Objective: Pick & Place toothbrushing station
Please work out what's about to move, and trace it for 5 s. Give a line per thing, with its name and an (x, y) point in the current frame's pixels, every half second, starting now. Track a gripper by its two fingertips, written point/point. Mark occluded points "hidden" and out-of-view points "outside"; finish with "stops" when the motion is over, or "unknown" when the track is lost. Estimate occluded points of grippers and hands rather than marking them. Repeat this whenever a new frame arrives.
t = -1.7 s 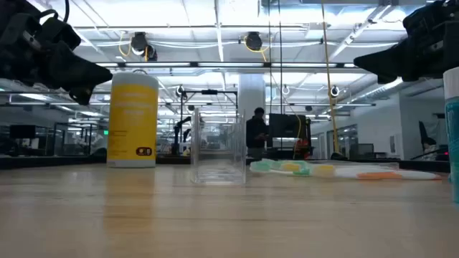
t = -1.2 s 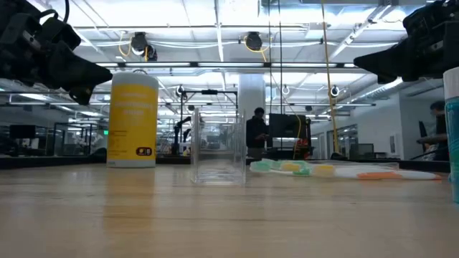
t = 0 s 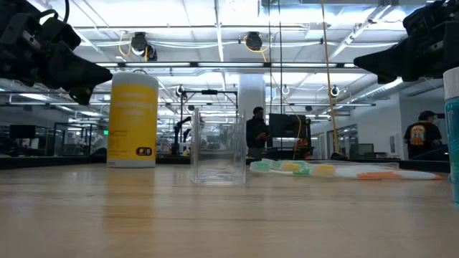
right gripper: (355, 61)/(354, 62) (355, 61)/(354, 62) (355, 61)/(354, 62) (355, 61)/(354, 62) (355, 61)/(354, 62) (355, 61)/(354, 62) (355, 61)/(354, 62) (356, 46)/(355, 48) (351, 48)/(350, 50) (342, 64)/(340, 66) (333, 81)/(331, 82)

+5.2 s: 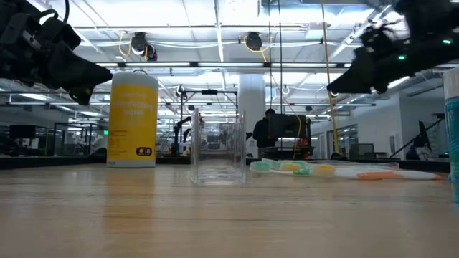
white and green toothbrush: (301, 165) (301, 165) (301, 165) (297, 165) (293, 165) (288, 165) (287, 165) (285, 165) (285, 163) (264, 87) (233, 48)
right gripper: (329, 87)/(328, 89) (318, 121)/(315, 122) (307, 155)/(302, 155) (303, 154)/(299, 153) (302, 143)/(297, 144) (300, 133)/(296, 134) (271, 156)/(268, 155) (260, 164)/(255, 163) (255, 163)/(252, 163) (234, 66)/(233, 67) (214, 7)/(214, 10)

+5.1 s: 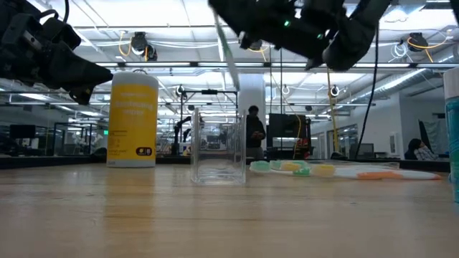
white and green toothbrush: (225, 45) (207, 80) (204, 98) (204, 111) (204, 124) stops
right gripper: (210, 1)/(210, 4) (188, 41)/(189, 43) (183, 57)/(184, 59) (182, 68)/(183, 70) (182, 78)/(183, 81) (215, 86)/(214, 87) (256, 93)/(254, 92) (288, 124)/(285, 123) (311, 159)/(306, 158) (315, 166)/(311, 165) (320, 167)/(315, 166)

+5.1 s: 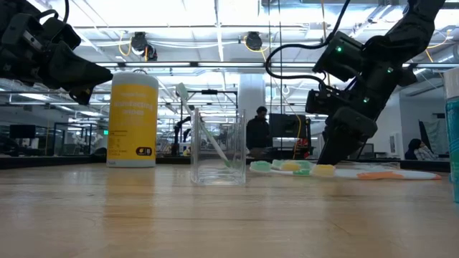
right gripper: (321, 168)/(316, 166) (318, 167)/(315, 166) (319, 168)/(316, 166) (331, 169)/(326, 167) (339, 169)/(334, 167) (343, 170)/(337, 167) (338, 168)/(333, 165) (327, 164)/(322, 161) (312, 167)/(307, 159) (299, 165)/(294, 157) (291, 162)/(288, 156)

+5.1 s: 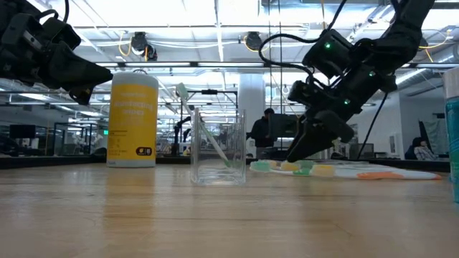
white and green toothbrush: (333, 167) (333, 167) (334, 167) (333, 165) (330, 158) (308, 141) (284, 113) (270, 84) (238, 66) (213, 55) (196, 75)
right gripper: (290, 161)/(287, 156) (293, 167)/(286, 160) (296, 168)/(290, 162) (296, 166)/(291, 161) (284, 153)/(282, 151) (263, 125)/(261, 125) (245, 82)/(244, 85) (237, 44)/(237, 47) (212, 22)/(212, 25) (190, 10)/(190, 13) (170, 32)/(171, 35)

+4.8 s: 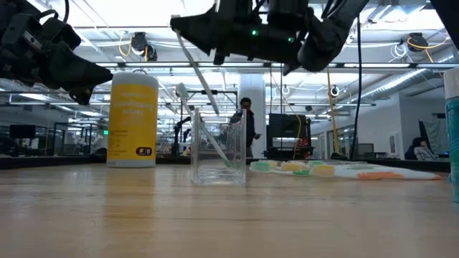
white and green toothbrush: (195, 66) (196, 88) (198, 97) (199, 102) (200, 107) (202, 114) (204, 118) stops
right gripper: (171, 22)/(171, 25) (169, 47)/(169, 49) (168, 58)/(169, 60) (167, 64)/(168, 67) (167, 70)/(168, 72) (167, 75)/(168, 77) (168, 77)/(169, 80) (168, 81)/(173, 83) (170, 78)/(177, 82) (198, 71)/(202, 75) (219, 66)/(221, 70)

